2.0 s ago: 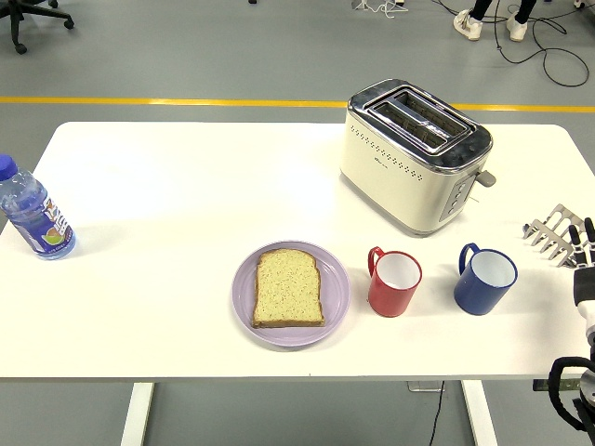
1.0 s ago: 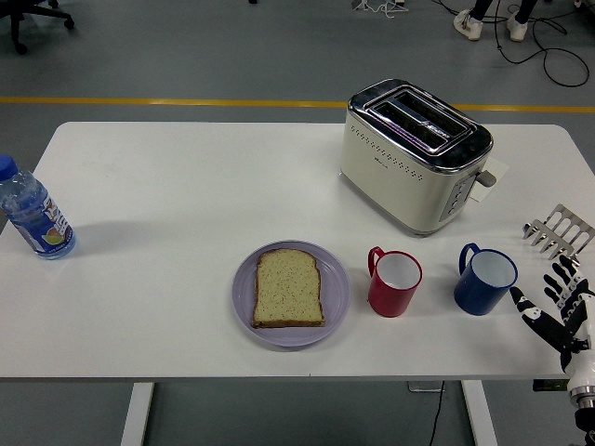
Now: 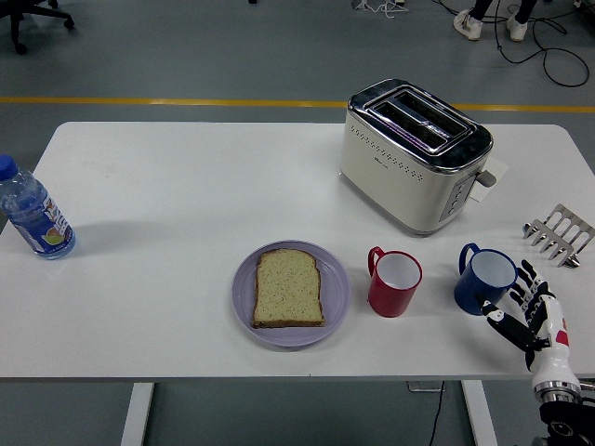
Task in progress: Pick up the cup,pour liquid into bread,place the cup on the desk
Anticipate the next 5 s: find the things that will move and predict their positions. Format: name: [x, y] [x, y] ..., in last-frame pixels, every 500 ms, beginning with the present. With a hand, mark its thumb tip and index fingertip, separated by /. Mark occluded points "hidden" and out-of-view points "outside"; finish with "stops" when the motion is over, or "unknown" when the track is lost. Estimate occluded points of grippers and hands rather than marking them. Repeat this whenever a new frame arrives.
blue mug: [484, 281] [479, 280] [478, 279] [481, 276] [485, 274] [487, 271] [488, 270] [489, 270] [487, 270] [487, 271] [493, 266]
five-fingered robot hand: [478, 295]/[523, 261] [465, 295]/[509, 258] [464, 290]/[510, 256] [467, 288]/[513, 254] [471, 283]/[520, 249] [471, 274]/[525, 241] [469, 273]/[525, 240] [467, 270]/[525, 239] [465, 271]/[519, 239] [466, 270]/[515, 248] [472, 262]/[522, 248]

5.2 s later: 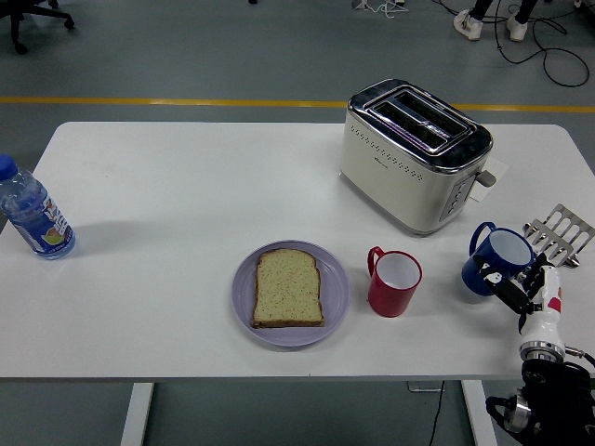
blue mug: [496, 261] [487, 246] [448, 231] [404, 227] [351, 231] [318, 223] [305, 230] [302, 243] [302, 243] [300, 217] [322, 184]
five-fingered robot hand: [476, 257]/[526, 245] [463, 247]/[513, 226] [423, 236]/[470, 203] [380, 238]/[419, 194] [331, 252]/[357, 196] [300, 251]/[316, 190] [297, 260]/[292, 200] [303, 270]/[280, 218] [306, 269]/[278, 223] [294, 248]/[278, 191] [305, 214]/[315, 148]

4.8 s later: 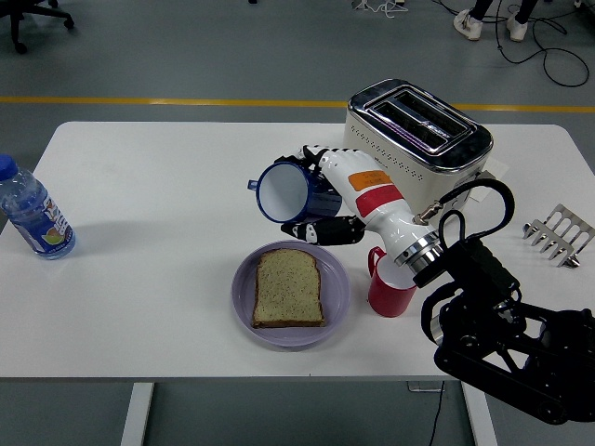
blue mug: [297, 192] [360, 172] [432, 190] [498, 180] [540, 190] [542, 230] [535, 260] [529, 269] [524, 275] [523, 275] [518, 279]
five-fingered robot hand: [283, 228]/[279, 161] [338, 192]/[370, 129] [410, 197]/[450, 151] [474, 186]/[523, 151] [516, 193]/[575, 170] [519, 234]/[576, 216] [509, 261]/[565, 245] [505, 271]/[558, 256] [500, 277]/[553, 259] [499, 276]/[552, 259] [494, 280]/[548, 258]

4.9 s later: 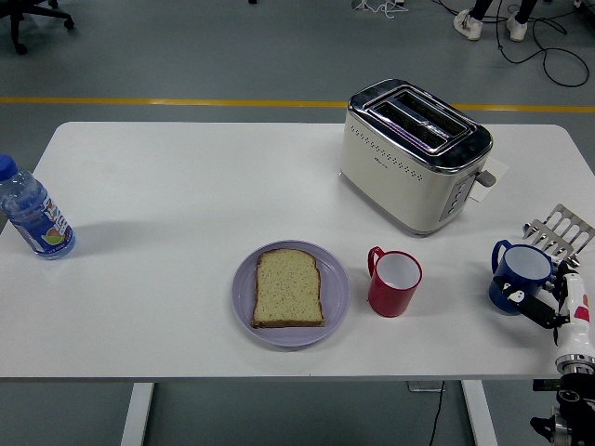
blue mug: [520, 279] [512, 281] stops
five-fingered robot hand: [496, 279]/[549, 260] [489, 283]/[545, 247] [485, 284]/[543, 244] [484, 285]/[539, 243] [486, 281]/[542, 236] [496, 259]/[559, 209] [514, 228]/[565, 197] [575, 205]/[586, 200] [589, 221]/[593, 214] [592, 206]/[593, 204] outside

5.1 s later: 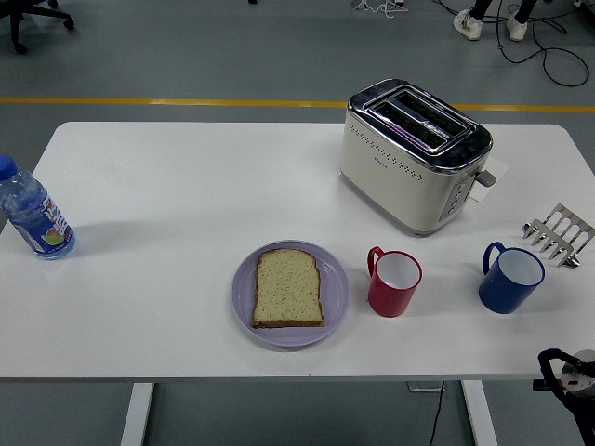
five-fingered robot hand: outside [591, 199]/[593, 198] [589, 198]/[593, 192] [591, 213]/[583, 200] [575, 229]/[563, 217] [565, 233]/[556, 221] [572, 230]/[565, 217] [581, 241]/[567, 218] [590, 249]/[574, 223] [593, 254]/[579, 228] [593, 266]/[582, 239]

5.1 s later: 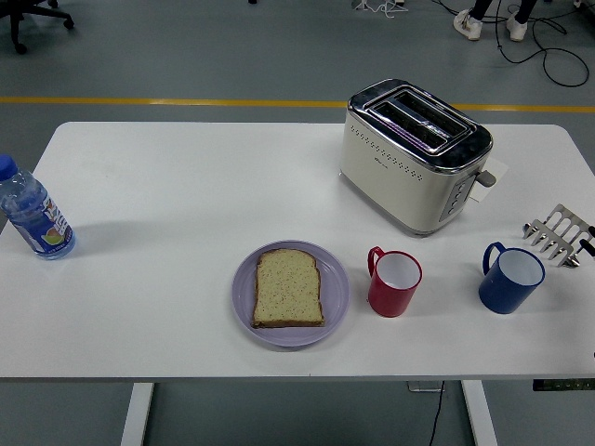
five-fingered robot hand: [593, 269]/[582, 242] [589, 271]/[569, 249] [593, 271]/[572, 249] [593, 271]/[574, 249] [593, 272]/[572, 250] [591, 271]/[570, 249] [590, 270]/[569, 248] [589, 269]/[568, 247] [590, 268]/[570, 245] [593, 266]/[574, 243] [593, 267]/[575, 243]

